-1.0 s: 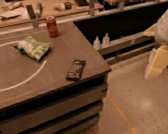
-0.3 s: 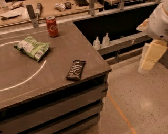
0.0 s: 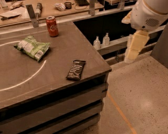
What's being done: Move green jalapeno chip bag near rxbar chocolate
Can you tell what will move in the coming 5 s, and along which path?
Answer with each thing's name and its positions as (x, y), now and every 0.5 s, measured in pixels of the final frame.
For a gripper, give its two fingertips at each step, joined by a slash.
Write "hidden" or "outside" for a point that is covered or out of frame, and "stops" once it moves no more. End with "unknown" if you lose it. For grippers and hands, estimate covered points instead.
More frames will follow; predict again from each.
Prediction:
green jalapeno chip bag: (32, 48) (32, 48) (32, 48) (32, 48) (32, 48) (32, 48) (32, 48) (35, 48) (37, 47) (48, 48) (61, 47)
robot gripper with yellow fingers: (128, 62)/(122, 21) (101, 51)/(96, 14) (72, 47)/(68, 14) (55, 52)/(52, 21) (45, 57)/(44, 28) (39, 59)/(40, 34) (37, 60)/(40, 38) (41, 57)/(42, 45) (44, 55)/(44, 51) (55, 51)/(54, 48) (67, 48)/(66, 45)

